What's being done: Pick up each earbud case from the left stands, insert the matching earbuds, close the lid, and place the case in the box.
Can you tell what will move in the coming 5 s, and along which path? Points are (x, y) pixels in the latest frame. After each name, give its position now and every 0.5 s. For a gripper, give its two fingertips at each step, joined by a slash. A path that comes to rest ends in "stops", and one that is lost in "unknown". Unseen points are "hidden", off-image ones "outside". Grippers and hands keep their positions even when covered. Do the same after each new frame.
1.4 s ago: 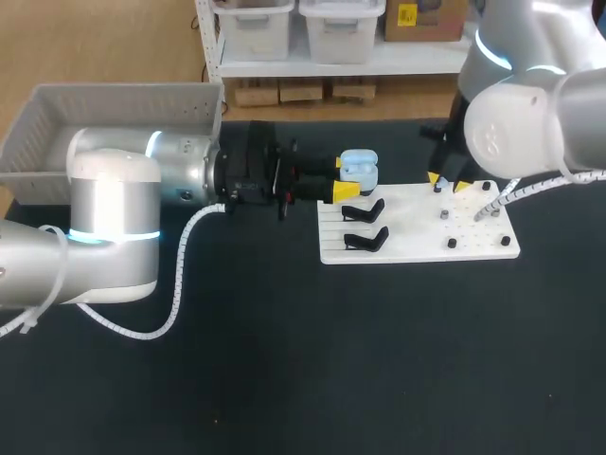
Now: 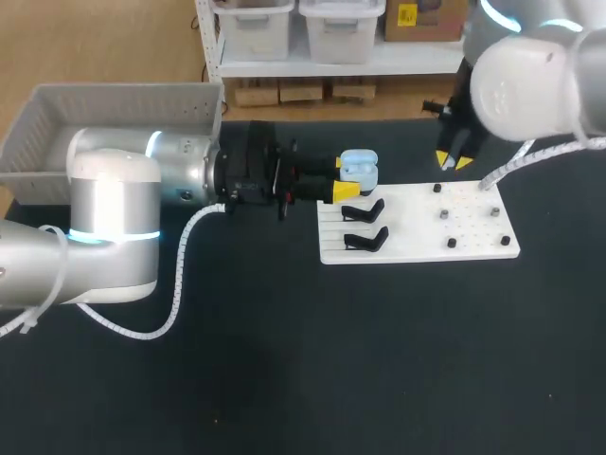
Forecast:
light blue earbud: (448, 163) (447, 134) (403, 143) (380, 144) (370, 148) (361, 153) (355, 159) (353, 163) stops
robot's right gripper: (446, 163)/(456, 166) (441, 135)/(453, 136) (398, 146)/(411, 146) (375, 146)/(388, 146) (368, 142)/(381, 142) (354, 153)/(366, 151) (347, 162)/(359, 159) (346, 166)/(358, 163) stops

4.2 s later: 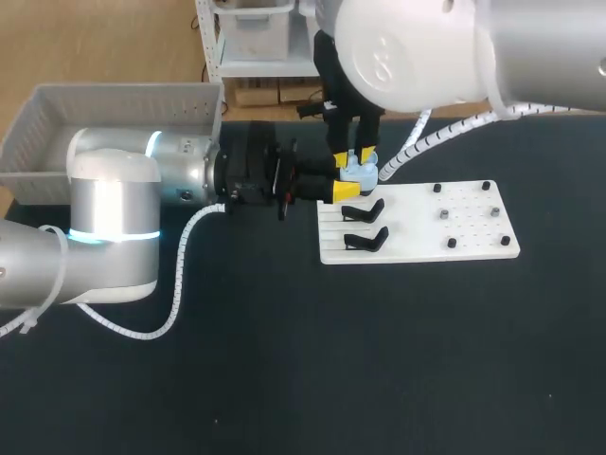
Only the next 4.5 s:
light blue earbud case: (359, 172) (359, 172) (359, 172) (359, 172) (359, 172) (359, 173) (359, 174) (322, 160) (230, 122) (156, 92)
robot's left gripper: (360, 173)/(359, 185) (360, 173)/(359, 185) (360, 173)/(359, 185) (360, 173)/(359, 185) (360, 173)/(359, 185) (360, 173)/(359, 185) (360, 173)/(359, 185) (348, 164)/(348, 175) (270, 119)/(271, 131) (134, 93)/(140, 101)
robot's right gripper: (347, 164)/(359, 161) (346, 165)/(358, 163) (344, 169)/(357, 166) (344, 136)/(403, 130) (364, 133)/(427, 137) (362, 158)/(424, 161) (363, 149)/(428, 150) (367, 98)/(442, 96) (377, 100)/(453, 99) (378, 101)/(454, 100)

